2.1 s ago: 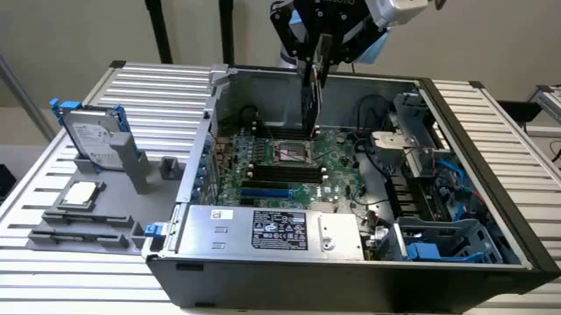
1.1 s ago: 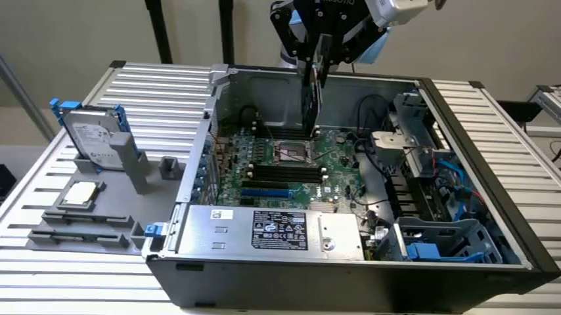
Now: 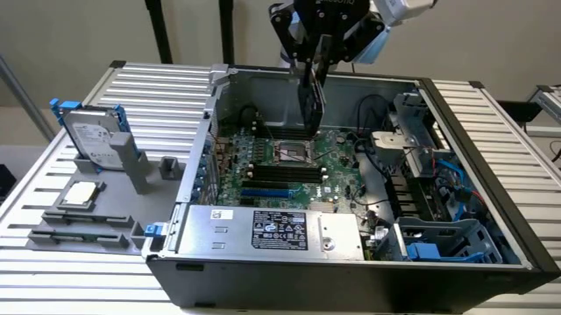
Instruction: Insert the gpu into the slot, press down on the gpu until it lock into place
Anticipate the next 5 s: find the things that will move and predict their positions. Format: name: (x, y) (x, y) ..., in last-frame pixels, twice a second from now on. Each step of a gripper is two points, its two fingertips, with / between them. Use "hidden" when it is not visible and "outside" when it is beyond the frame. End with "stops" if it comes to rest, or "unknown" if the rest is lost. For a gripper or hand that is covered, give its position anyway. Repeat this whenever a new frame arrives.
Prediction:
graphics card with black cooler: (311, 94) (310, 94) (308, 94) (307, 94) (305, 95) (304, 96) (303, 97) (302, 99) (302, 102) (301, 104) (301, 108)
gripper: (315, 82)/(304, 82) (314, 82)/(303, 82) (314, 82)/(302, 83) (313, 83)/(302, 84) (312, 84)/(302, 86) (311, 86)/(302, 89) (311, 89)/(303, 92) (311, 92)/(304, 96) (311, 94)/(304, 99) (311, 97)/(305, 102) (311, 99)/(306, 105)

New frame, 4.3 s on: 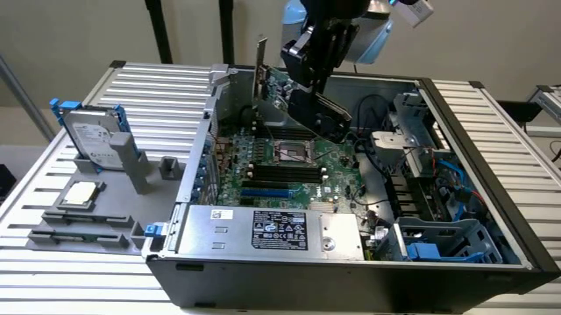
graphics card with black cooler: (302, 103) (301, 106) (301, 109) (300, 113) (300, 115) (299, 119) (298, 123) (291, 127) (284, 133) (279, 141) (275, 147)
gripper: (311, 96)/(305, 101) (311, 98)/(306, 104) (311, 101)/(307, 106) (311, 103)/(308, 109) (311, 106)/(309, 112) (310, 109)/(309, 116) (309, 113)/(309, 120) (304, 117)/(304, 124) (294, 122)/(294, 129) (289, 129)/(289, 136) (285, 136)/(284, 144)

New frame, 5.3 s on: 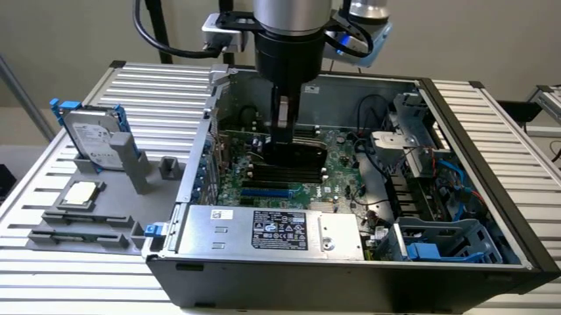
graphics card with black cooler: (273, 151) (271, 154) (270, 158) (269, 162) (267, 166) (265, 169) (264, 172) stops
gripper: (282, 139)/(282, 147) (282, 143)/(281, 151) (280, 147)/(280, 155) (279, 151)/(278, 159) (277, 154)/(276, 162) (273, 158)/(272, 166) (273, 161)/(272, 169) (273, 164)/(272, 172) stops

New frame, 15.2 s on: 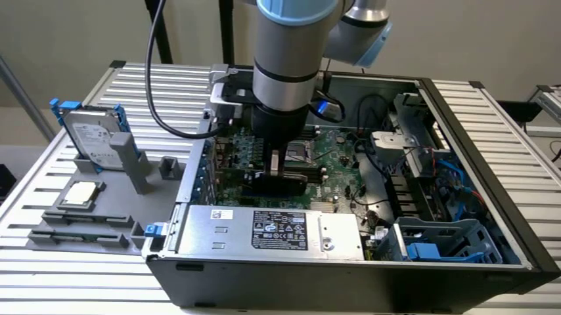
gripper: (269, 172)/(269, 180) (269, 173)/(269, 181) (269, 175)/(269, 182) (270, 174)/(269, 183) (269, 169)/(269, 181) (269, 163)/(269, 175) (269, 160)/(269, 170) (268, 164)/(268, 165) stops

